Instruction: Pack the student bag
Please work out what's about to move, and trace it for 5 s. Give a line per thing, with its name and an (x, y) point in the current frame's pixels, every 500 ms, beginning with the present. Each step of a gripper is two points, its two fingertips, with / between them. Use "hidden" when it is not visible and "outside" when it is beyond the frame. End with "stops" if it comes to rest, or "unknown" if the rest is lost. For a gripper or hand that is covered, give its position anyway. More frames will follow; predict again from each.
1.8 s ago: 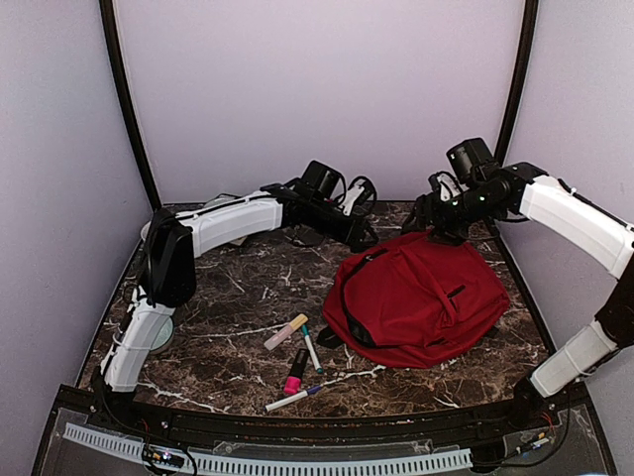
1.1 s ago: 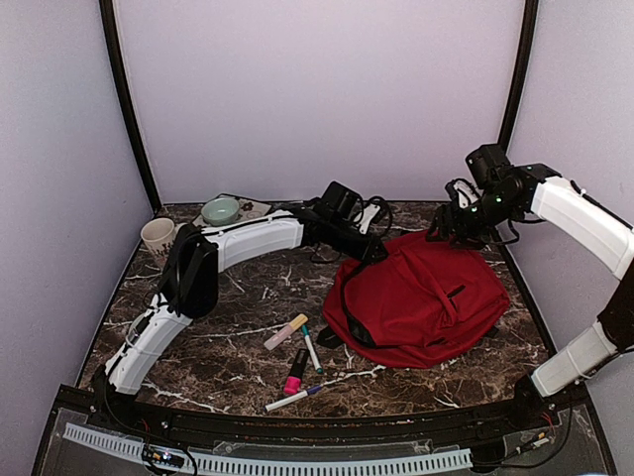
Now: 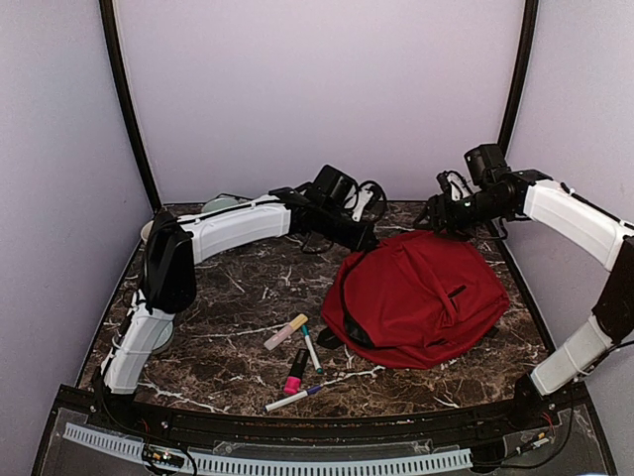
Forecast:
red backpack: (415, 299) (411, 303) (407, 307) (406, 309) (405, 310) (404, 311) (402, 312) (402, 314) stops
robot's left gripper: (375, 244)/(375, 245) (353, 244)/(353, 244) (347, 249)/(347, 249) (351, 246)/(351, 246) (347, 251)/(347, 251) (342, 255)/(342, 254) (341, 256)/(341, 256) (340, 256)/(341, 256) (343, 259)/(343, 259) (347, 260)/(347, 260) (336, 264)/(336, 264)
robot's right gripper: (414, 225)/(433, 233) (395, 230)/(415, 233) (380, 242)/(398, 234) (371, 251)/(379, 234) (370, 239)/(384, 228) (377, 217)/(399, 224) (354, 251)/(377, 257) (350, 262)/(374, 270) (347, 274)/(361, 279) (360, 267)/(370, 271) (364, 251)/(373, 256)

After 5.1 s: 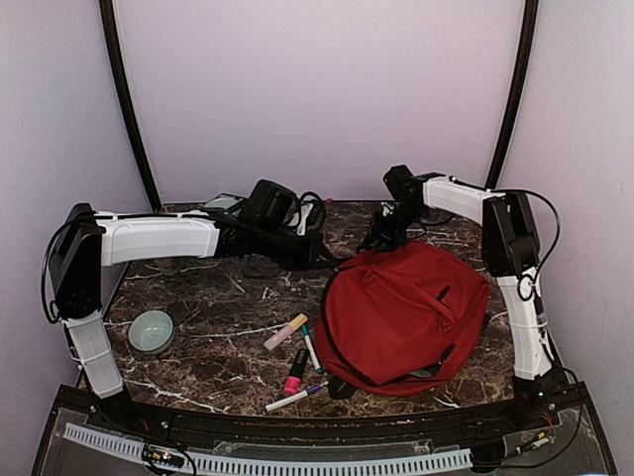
robot's left gripper: (334, 263)/(334, 263) (337, 260)/(337, 260) (341, 258)/(341, 257) (339, 265)/(340, 265) (337, 277)/(337, 277) (327, 300)/(328, 300) (322, 296)/(323, 296) (312, 296)/(312, 296) (321, 301)/(321, 301) (314, 323)/(315, 323) (321, 322)/(321, 322)
robot's right gripper: (364, 246)/(374, 251) (366, 234)/(382, 240) (365, 238)/(385, 244) (347, 269)/(369, 275) (336, 277)/(358, 284) (335, 286)/(352, 290) (350, 263)/(363, 269) (363, 238)/(378, 243) (333, 251)/(357, 250) (319, 290)/(344, 295) (327, 320)/(338, 322)

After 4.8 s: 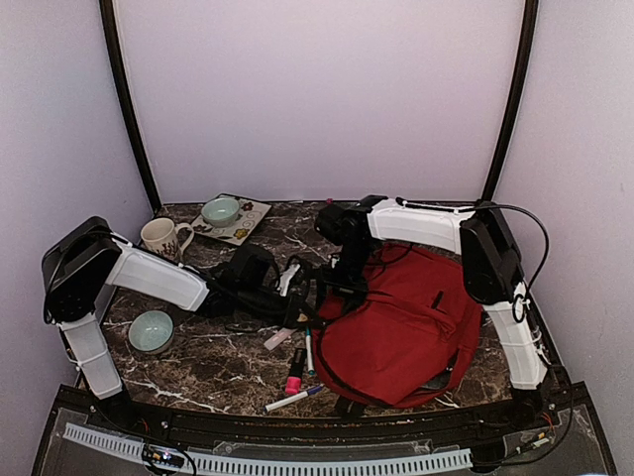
red backpack: (396, 326) (400, 326) (404, 325) (404, 324) (404, 322) (403, 324) (401, 326) (401, 317) (412, 296) stops
robot's left gripper: (319, 322)/(319, 322) (321, 321)/(321, 321) (324, 299)/(325, 299) (318, 291)/(318, 291) (323, 285)/(323, 285) (332, 286)/(332, 286) (339, 294)/(340, 294) (340, 281)/(340, 281) (321, 262)/(322, 262) (320, 267)/(334, 271) (385, 286)/(407, 301)
robot's right gripper: (317, 310)/(340, 315) (337, 319)/(337, 319) (363, 285)/(363, 285) (359, 250)/(374, 254) (339, 242)/(364, 246) (326, 276)/(353, 290) (332, 307)/(347, 312) (347, 284)/(348, 285) (380, 240)/(382, 242) (370, 223)/(384, 235) (431, 200)/(455, 211)

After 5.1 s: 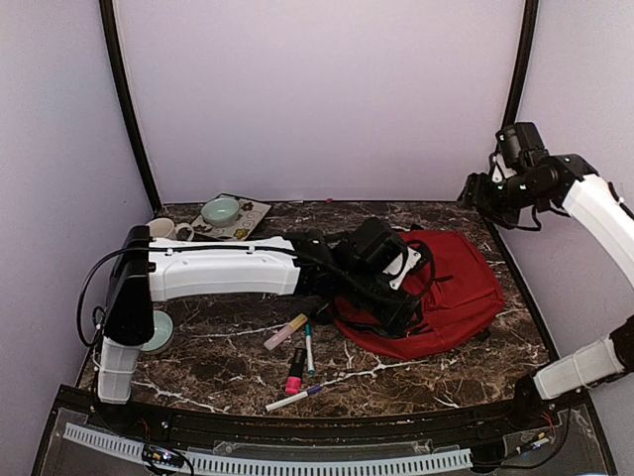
robot's left gripper: (398, 304)/(420, 320) (413, 323)/(433, 340) (425, 317)/(426, 318) (415, 314)/(415, 314) (398, 309)/(399, 310) (409, 310)/(410, 310) (421, 315)/(422, 315) (413, 310)/(413, 311) (352, 280)/(353, 280) (372, 327)/(395, 336) (387, 342)/(408, 345)
robot's right gripper: (457, 203)/(484, 217) (472, 250)/(499, 264) (477, 259)/(504, 272) (465, 267)/(491, 278) (442, 308)/(463, 319) (439, 311)/(457, 335) (441, 328)/(451, 356) (442, 328)/(443, 329) stops

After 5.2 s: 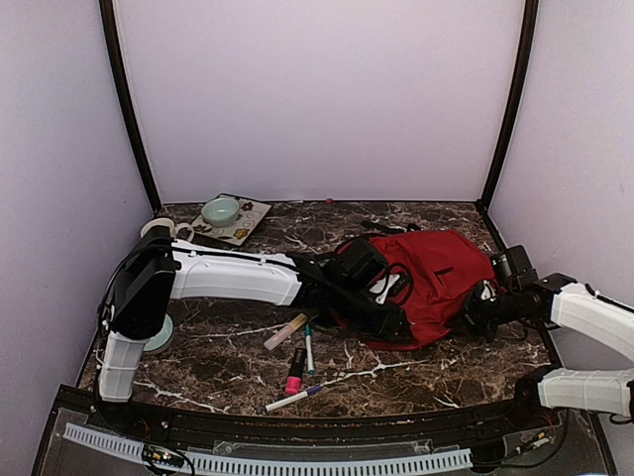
robot's left gripper: (395, 340)/(411, 342) (408, 332)/(409, 332) (377, 330)/(378, 330) (343, 312)/(344, 312) (351, 304)/(352, 304) (353, 309)/(354, 309) (360, 314)/(361, 315) (360, 310)/(361, 311) (361, 304)/(362, 304) stops
robot's right gripper: (446, 326)/(447, 326) (447, 326)/(447, 326) (448, 326)/(448, 326) (448, 323)/(449, 324) (432, 264)/(453, 282) (400, 280)/(429, 275) (397, 264)/(430, 251) (409, 269)/(442, 265) (376, 332)/(402, 299) (373, 329)/(394, 301) (373, 315)/(382, 304)

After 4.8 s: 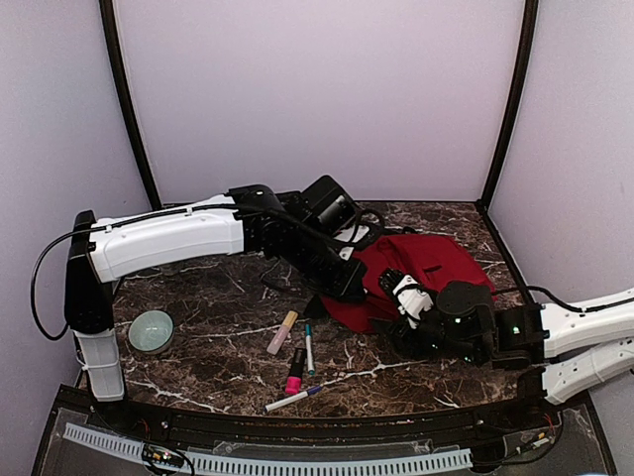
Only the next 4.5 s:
red backpack: (405, 285) (403, 288) (400, 291) (403, 293) (407, 295) (409, 296) (411, 297) (411, 299) (407, 304) (410, 311)
robot's left gripper: (362, 300)/(363, 300) (356, 299)/(357, 299) (323, 280)/(325, 280) (344, 286)/(346, 286) (377, 275)/(378, 275) (379, 282)/(380, 282) (380, 277)/(381, 277) (360, 273)/(361, 273) (331, 259)/(332, 259) (343, 272)/(344, 272)
robot's right gripper: (369, 320)/(389, 296) (382, 307)/(382, 307) (390, 318)/(391, 317) (361, 305)/(383, 281) (373, 293)/(395, 275) (380, 287)/(396, 276) (399, 285)/(400, 284) (399, 297)/(399, 297) (399, 312)/(400, 312) (364, 312)/(385, 292)

